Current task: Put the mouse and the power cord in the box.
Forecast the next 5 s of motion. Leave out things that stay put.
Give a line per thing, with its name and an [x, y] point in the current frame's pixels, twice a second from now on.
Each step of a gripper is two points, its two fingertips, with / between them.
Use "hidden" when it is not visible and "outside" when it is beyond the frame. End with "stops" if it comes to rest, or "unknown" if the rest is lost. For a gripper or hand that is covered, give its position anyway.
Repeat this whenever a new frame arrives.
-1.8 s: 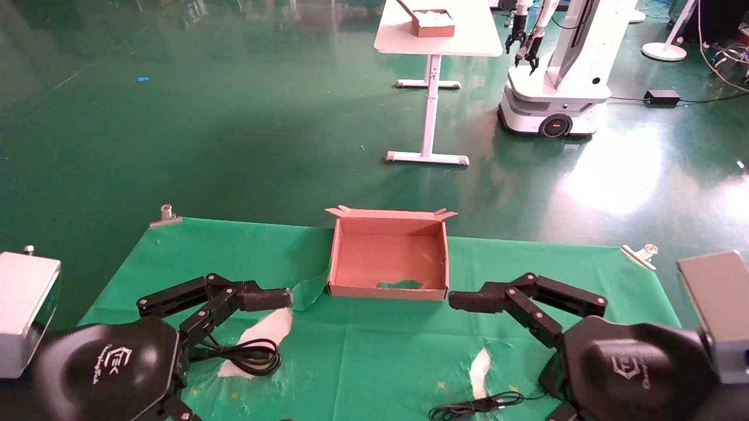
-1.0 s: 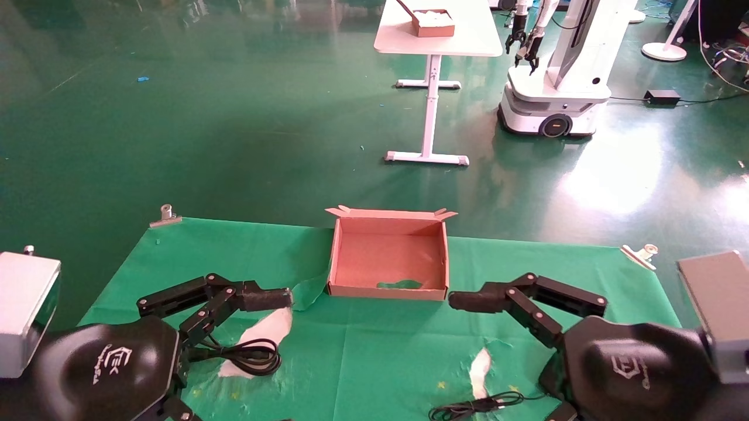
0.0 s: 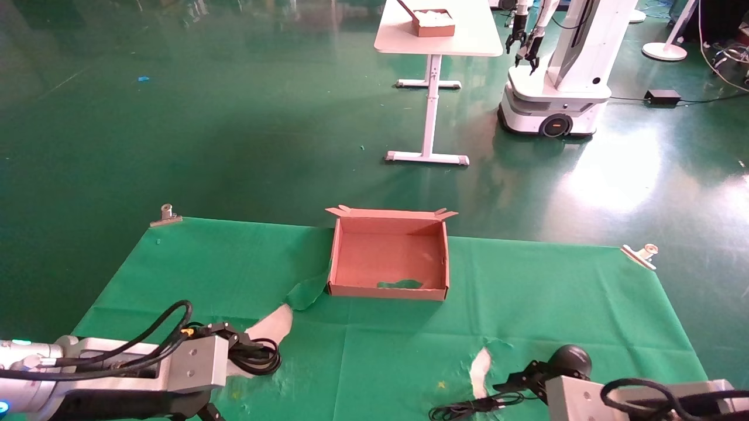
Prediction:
black coiled power cord: [232, 355] [232, 355] [233, 355] [234, 353] [234, 353] [234, 353] [234, 352] [235, 346] [236, 340] [235, 339] [257, 287]
black wired mouse: [564, 371] [564, 371] [564, 371] [564, 371] hidden hidden hidden hidden hidden hidden [566, 351]
robot's left gripper: [252, 420]/[258, 358] [245, 385]/[247, 334] [236, 371]/[239, 326] [231, 365]/[233, 321] [232, 367]/[235, 322] [232, 367]/[235, 322] [232, 366]/[235, 323] [235, 359]/[237, 329] [237, 350]/[237, 337] [236, 340]/[236, 333] [261, 288]/[260, 281]
robot's right gripper: outside/[499, 389] outside/[502, 385] outside/[512, 386] outside/[512, 391] outside/[497, 370] [471, 415]/[465, 364] [468, 413]/[463, 365] [465, 407]/[462, 373] [463, 397]/[461, 383] [464, 384]/[463, 379] [479, 313]/[479, 308]

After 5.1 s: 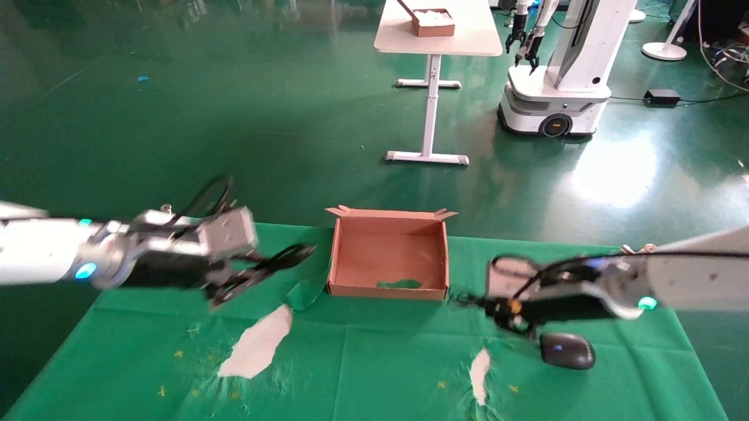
black coiled power cord: [262, 274] [361, 251] [402, 248] [404, 257] [407, 266] stops
black wired mouse: [566, 351] [535, 283] [526, 264] [532, 276] [538, 289] [456, 276] [398, 272] [394, 278] stops
robot's left gripper: [278, 275]/[276, 267] [376, 244]/[375, 236] [385, 250]/[386, 243] [387, 251]/[387, 240] [351, 237]/[349, 213] [257, 223]/[245, 188] [251, 229]/[237, 190] stops
robot's right gripper: [484, 297]/[485, 292] [527, 229]/[528, 224] [571, 205]/[572, 200] [572, 208]/[573, 203] [537, 204]/[539, 198] [434, 186]/[434, 180] [375, 210]/[374, 205] [405, 222]/[404, 218] [405, 229]/[404, 219] [395, 267]/[400, 240] [390, 297]/[405, 254]

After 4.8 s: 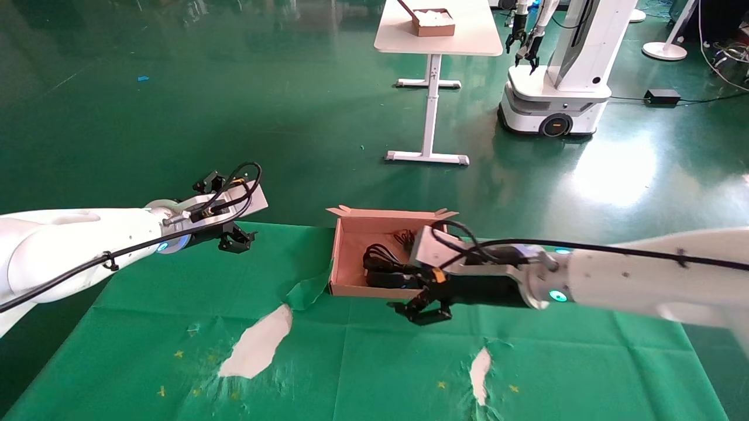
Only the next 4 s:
robot's left gripper: [250, 229]/[237, 191] [256, 245]/[241, 207] [289, 298]/[269, 262] [320, 327]/[299, 287] [325, 347]/[308, 291] [285, 414]/[283, 312] outside/[278, 318] [281, 419]/[281, 314] unknown
robot's right gripper: [390, 287]/[402, 250] [395, 309]/[414, 259] [422, 344]/[439, 274] [456, 402]/[462, 301] stops

